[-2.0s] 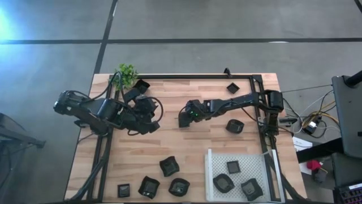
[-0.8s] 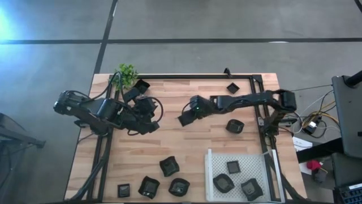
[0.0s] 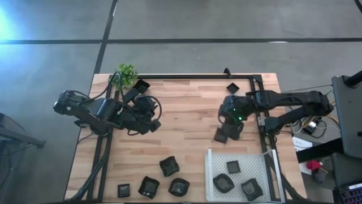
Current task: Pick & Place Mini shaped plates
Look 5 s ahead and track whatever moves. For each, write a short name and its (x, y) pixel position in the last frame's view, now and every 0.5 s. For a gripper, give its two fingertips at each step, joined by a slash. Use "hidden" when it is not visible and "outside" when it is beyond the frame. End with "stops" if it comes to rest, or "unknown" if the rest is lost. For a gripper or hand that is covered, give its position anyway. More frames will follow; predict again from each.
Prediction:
small black square plate: (221, 135) (230, 153) (233, 162) (232, 165) stops
robot's left gripper: (156, 103)/(158, 105) (157, 103)/(158, 105) (159, 105)/(160, 107) (159, 105)/(160, 108) (159, 105)/(160, 108) (161, 112)/(162, 114) stops
robot's right gripper: (221, 130)/(221, 130) (229, 150)/(229, 150) (231, 160)/(231, 160) (229, 162)/(229, 162) (229, 163)/(229, 163) (228, 162)/(228, 162) (228, 162)/(228, 162) (229, 162)/(229, 162) (229, 163)/(228, 161) (227, 161)/(227, 158) (230, 160)/(229, 158)

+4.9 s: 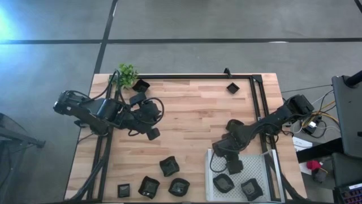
robot's left gripper: (161, 112)/(162, 114) (161, 112)/(162, 114) (161, 112)/(162, 114) (161, 112)/(162, 115) (161, 112)/(162, 115) (164, 115)/(165, 118) (167, 118)/(168, 120) stops
robot's right gripper: (229, 160)/(228, 158) (229, 160)/(229, 158) (234, 163)/(233, 161) (235, 158)/(235, 157) (229, 143)/(230, 141) (230, 130)/(232, 129) (234, 119)/(238, 118) (236, 118)/(239, 116) (235, 120)/(238, 118) (236, 124)/(239, 121) (237, 124)/(237, 124)

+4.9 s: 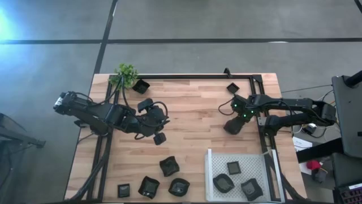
black rounded plate: (232, 127) (227, 121) (226, 124) (235, 150) (235, 169) (228, 177) (223, 182) stops
robot's left gripper: (168, 118)/(169, 120) (168, 118)/(169, 120) (168, 117)/(169, 120) (168, 116)/(169, 119) (168, 115)/(169, 118) (168, 115)/(169, 118) (169, 115)/(169, 118) (169, 115)/(169, 118) (169, 115)/(169, 118) (167, 125)/(167, 128) (166, 134)/(166, 136)
robot's right gripper: (237, 124)/(238, 124) (234, 119)/(234, 119) (234, 121)/(234, 121) (244, 147)/(244, 147) (243, 166)/(243, 166) (230, 178)/(230, 178) (231, 179)/(231, 179) (231, 179)/(231, 179) (230, 180)/(232, 178) (232, 168)/(232, 168) (229, 153)/(229, 153)

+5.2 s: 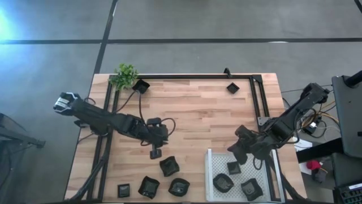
black wavy-edged plate: (169, 166) (169, 166) (169, 166) (169, 166) (169, 167) (171, 152) (170, 134) (174, 120) (189, 111) (196, 108) (200, 107)
robot's left gripper: (167, 141)/(167, 143) (165, 154)/(165, 157) (166, 158)/(166, 160) (166, 158)/(166, 160) (166, 161)/(166, 162) (170, 154)/(170, 154) (167, 128)/(167, 128) (169, 112)/(169, 112) (185, 102)/(185, 102) (193, 102)/(193, 102) (194, 102)/(194, 102)
robot's right gripper: (228, 150)/(228, 150) (228, 146)/(228, 146) (228, 145)/(228, 145) (228, 145)/(228, 145) (228, 145)/(228, 145) (226, 140)/(226, 140) (225, 124)/(225, 124) (223, 121)/(223, 121) (220, 119)/(221, 117) (210, 115)/(213, 111) (210, 110)/(213, 106)

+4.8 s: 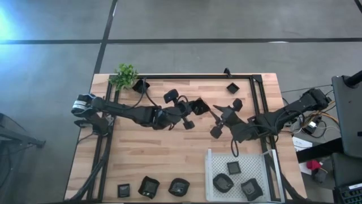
black wavy-edged plate: (200, 107) (201, 107) (202, 108) (203, 108) (203, 109) (203, 110) (203, 111) (203, 111) (203, 111) (207, 119) (218, 138)
robot's left gripper: (193, 102)/(193, 102) (195, 102)/(195, 102) (196, 103)/(196, 103) (196, 103)/(196, 103) (196, 103)/(196, 103) (196, 102)/(197, 104) (196, 103)/(198, 108) (195, 104)/(198, 109) (194, 103)/(197, 107) (194, 106)/(196, 111) (184, 101)/(186, 107)
robot's right gripper: (210, 110)/(213, 106) (210, 109)/(213, 106) (210, 108)/(213, 105) (211, 107)/(212, 106) (212, 106)/(212, 106) (211, 107)/(211, 107) (211, 107)/(211, 107) (211, 107)/(211, 107) (211, 107)/(211, 107) (211, 107)/(211, 107) (218, 116)/(218, 116)

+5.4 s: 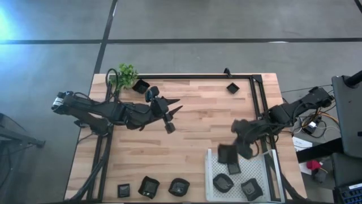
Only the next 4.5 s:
black wavy-edged plate: (227, 154) (249, 174) (250, 186) (250, 189) stops
robot's left gripper: (179, 100)/(182, 105) (180, 100)/(182, 105) (180, 99)/(182, 105) (180, 99)/(182, 105) (180, 99)/(182, 105) (180, 99)/(182, 105) (179, 106)/(181, 111) (169, 126)/(169, 132) (160, 136)/(159, 142) (154, 153)/(153, 158)
robot's right gripper: (231, 146)/(231, 146) (250, 165)/(250, 165) (250, 176)/(250, 176) (248, 180)/(248, 180) (248, 180)/(248, 180) (249, 183)/(247, 179) (246, 183)/(245, 180) (241, 168)/(241, 166) (234, 147)/(234, 147) (236, 132)/(236, 132)

